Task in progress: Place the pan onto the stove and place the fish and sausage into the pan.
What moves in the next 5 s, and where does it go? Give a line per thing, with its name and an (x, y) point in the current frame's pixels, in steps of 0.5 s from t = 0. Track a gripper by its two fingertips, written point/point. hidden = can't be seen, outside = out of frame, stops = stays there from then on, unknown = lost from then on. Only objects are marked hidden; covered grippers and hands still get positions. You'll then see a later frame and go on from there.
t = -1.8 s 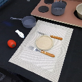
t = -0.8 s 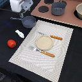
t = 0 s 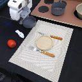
gray long-handled pan: (28, 22) (28, 22) (28, 22) (28, 22) (28, 22) (29, 21) (30, 19) (33, 10) (37, 5) (41, 4) (42, 5)
gripper: (21, 22)/(27, 16) (22, 25)/(27, 20) (22, 28)/(28, 22) (22, 29)/(28, 23) (23, 28)/(27, 24) (25, 26)/(26, 26) (26, 24)/(26, 24) (29, 14)/(29, 14) (34, 9)/(34, 9) (38, 9)/(38, 8) (40, 8)/(40, 8)

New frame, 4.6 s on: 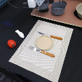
gray long-handled pan: (41, 4) (42, 5) (42, 6) stops
gripper: (39, 8)/(39, 8) (40, 9)/(40, 9) (40, 10)/(40, 10) (40, 4)/(43, 1) (36, 4)/outside (31, 9)/(39, 5) (24, 16)/(33, 12) (17, 24)/(27, 19) (16, 28)/(26, 24) (16, 32)/(26, 27) (16, 33)/(25, 29)

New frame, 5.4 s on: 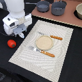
white toy fish: (20, 34) (21, 34) (22, 34) (23, 29) (29, 19) (36, 9) (41, 4) (44, 2) (42, 4) (42, 6) (42, 6)
gripper: (16, 34)/(25, 30) (17, 34)/(25, 30) (19, 33)/(23, 31) (21, 31)/(24, 29) (27, 18)/(30, 16) (34, 9)/(37, 7) (39, 3)/(41, 2) (42, 1)/outside (41, 3)/(42, 1) (40, 1)/outside outside

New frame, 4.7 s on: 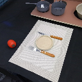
gripper: outside outside (32, 5)/outside (25, 11)/(33, 6) (16, 19)/(25, 13) (6, 27)/(18, 21) (1, 34)/(14, 28) (1, 37)/(14, 32) (2, 41)/(14, 35) (5, 44)/(16, 38) (8, 46)/(19, 40)

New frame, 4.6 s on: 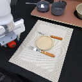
red toy tomato: (12, 44) (12, 44) (12, 44) (12, 44) (16, 41) (26, 30) (34, 20) (39, 11) (42, 3) (43, 0) (43, 0)
gripper: (6, 44)/(17, 38) (8, 46)/(19, 40) (6, 46)/(17, 41) (7, 46)/(16, 41) (12, 44)/(18, 41) (23, 31)/(29, 27) (31, 21)/(35, 17) (36, 14)/(40, 11) (40, 5)/(44, 2) (41, 0)/outside (41, 1)/outside

